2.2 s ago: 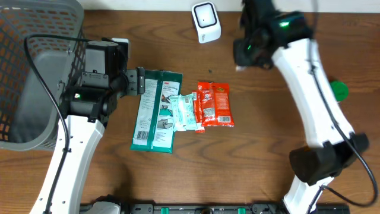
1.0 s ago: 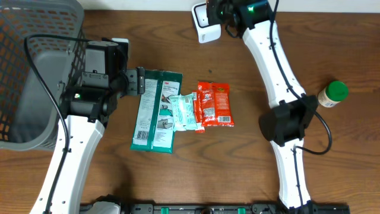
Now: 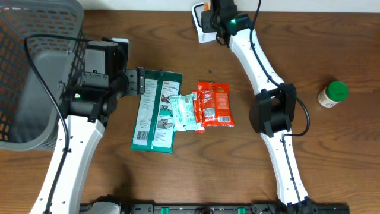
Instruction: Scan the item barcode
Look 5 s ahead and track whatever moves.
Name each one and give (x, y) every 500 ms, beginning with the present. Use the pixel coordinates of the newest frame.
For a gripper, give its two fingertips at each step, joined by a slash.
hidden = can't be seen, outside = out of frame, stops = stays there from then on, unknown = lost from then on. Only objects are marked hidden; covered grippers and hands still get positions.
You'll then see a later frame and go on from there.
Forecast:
small orange box: (208, 10) hidden hidden (218, 25) (259, 47) (293, 68) (298, 84) (301, 97) stops
robot's right gripper: (210, 18)/(212, 18) (208, 18)/(209, 19) (208, 17)/(209, 19) (217, 18)/(218, 20) (273, 32)/(276, 32) (294, 69)/(296, 69) (301, 89)/(303, 89) (288, 93)/(312, 90) (287, 89)/(289, 89) (300, 91)/(300, 91) (309, 95)/(309, 95)

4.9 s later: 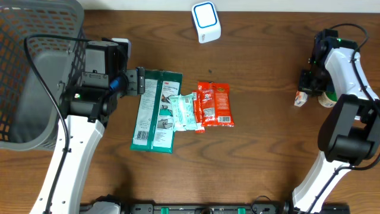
small orange box: (301, 97) (301, 97) (307, 98) (311, 99) (311, 99) (311, 99) (311, 99) (311, 99) (311, 99) hidden hidden
red snack packet: (216, 104) (216, 104) (216, 104) (216, 104) (216, 104) (216, 104) (217, 106) (221, 107) (224, 107) stops
robot's left gripper: (115, 70)/(142, 73) (115, 70)/(142, 73) (115, 70)/(142, 73) (115, 70)/(142, 73) (115, 70)/(142, 73) (115, 70)/(142, 73) (115, 70)/(142, 73) (115, 70)/(142, 73) (115, 68)/(142, 71) (145, 71)/(173, 77) (199, 96)/(201, 97)
robot's right gripper: (310, 95)/(310, 95) (293, 89)/(293, 89) (301, 96)/(301, 96) (303, 89)/(308, 90) (261, 84)/(276, 88) (209, 88)/(223, 85) (196, 91)/(204, 88) (217, 94)/(227, 91) (229, 79)/(257, 78) (235, 91)/(260, 93) (245, 88)/(269, 94)

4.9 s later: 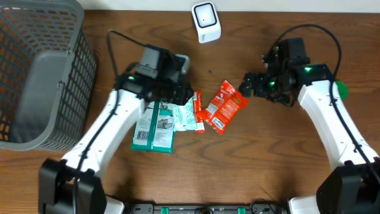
robot's left gripper: (189, 91)/(195, 94) (215, 110)/(217, 110) (213, 113)/(214, 114) (213, 113)/(214, 114) (213, 114)/(214, 114) (213, 108)/(215, 109) (213, 102)/(215, 103) (209, 106)/(211, 107) stops
robot's right gripper: (241, 89)/(266, 94) (248, 96)/(264, 102) (241, 107)/(252, 112) (234, 111)/(244, 116) (224, 109)/(232, 112) (224, 108)/(234, 113) (225, 111)/(236, 117) (230, 110)/(242, 117) (225, 105)/(233, 110) (221, 108)/(226, 112) (222, 111)/(224, 113)

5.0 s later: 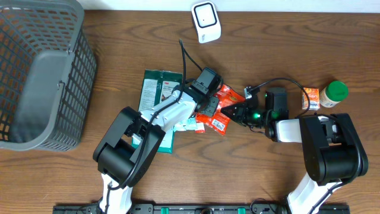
red snack packet: (221, 109) (221, 108) (226, 105) (230, 102) (235, 99) (240, 78) (245, 57) hidden hidden (206, 4) (204, 2)
robot's left gripper: (209, 105)/(212, 107) (202, 81)/(212, 86) (154, 81)/(171, 82) (139, 90)/(158, 89) (144, 91)/(154, 90) (137, 91)/(162, 89) stops
robot's right gripper: (222, 111)/(224, 113) (224, 111)/(225, 111) (235, 105)/(236, 105) (234, 102)/(236, 102) (234, 102)/(236, 102) (237, 98)/(239, 98) (250, 63)/(252, 62) (222, 19)/(225, 18) (203, 2)/(205, 0) outside outside

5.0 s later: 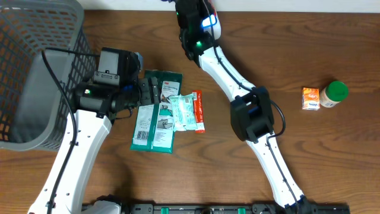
red snack packet: (204, 2) (204, 4) (203, 5) (203, 7) (202, 8) hidden (258, 43) (265, 64) (277, 98) (281, 106) (282, 106)
robot's right gripper: outside (200, 3)/(201, 2) (198, 4)/(199, 3) (198, 8)/(199, 7) (198, 8)/(200, 7) outside (245, 31)/(248, 30) (271, 72)/(274, 71) (276, 100)/(278, 100) (278, 104)/(294, 103) (286, 92)/(289, 92)

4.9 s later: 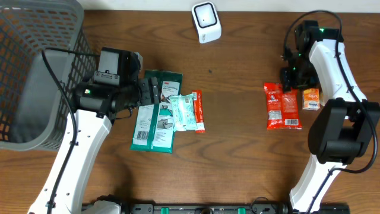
red snack packet: (282, 106) (282, 106) (282, 106) (283, 106) (289, 107) (295, 108) stops
robot's right gripper: (285, 92)/(296, 91) (281, 100)/(284, 100) (281, 94)/(288, 94) (254, 108)/(261, 108) (263, 111)/(270, 111) (273, 114)/(281, 114) (270, 109)/(279, 109) (265, 107)/(275, 107) (235, 88)/(251, 87) (194, 101)/(209, 99) (195, 108)/(206, 107)

